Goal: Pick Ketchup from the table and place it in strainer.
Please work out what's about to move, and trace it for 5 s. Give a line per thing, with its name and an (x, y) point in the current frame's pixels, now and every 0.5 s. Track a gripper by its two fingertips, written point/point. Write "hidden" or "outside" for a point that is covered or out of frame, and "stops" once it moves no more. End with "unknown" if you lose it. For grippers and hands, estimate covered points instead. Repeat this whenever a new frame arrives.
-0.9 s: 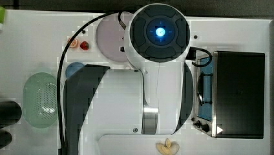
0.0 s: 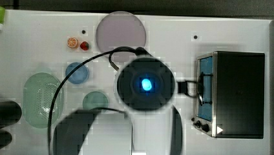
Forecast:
red ketchup bottle: hidden hidden hidden hidden hidden hidden (130, 72) (95, 72) (48, 94) (40, 98) (46, 98)
gripper: (150, 101)/(128, 81) (143, 93)/(123, 85) (144, 89)/(125, 88) (142, 88)/(124, 90) (142, 93)/(125, 95) (140, 93)/(128, 94) (141, 88)/(126, 90) (99, 77)/(80, 80) (47, 102)/(31, 104) (42, 108)/(26, 111) (53, 108)/(32, 109)

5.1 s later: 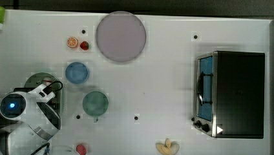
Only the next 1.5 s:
gripper: (53, 107)/(32, 108) (56, 101)/(34, 100) (72, 90)/(46, 80) (142, 84)/(123, 63)

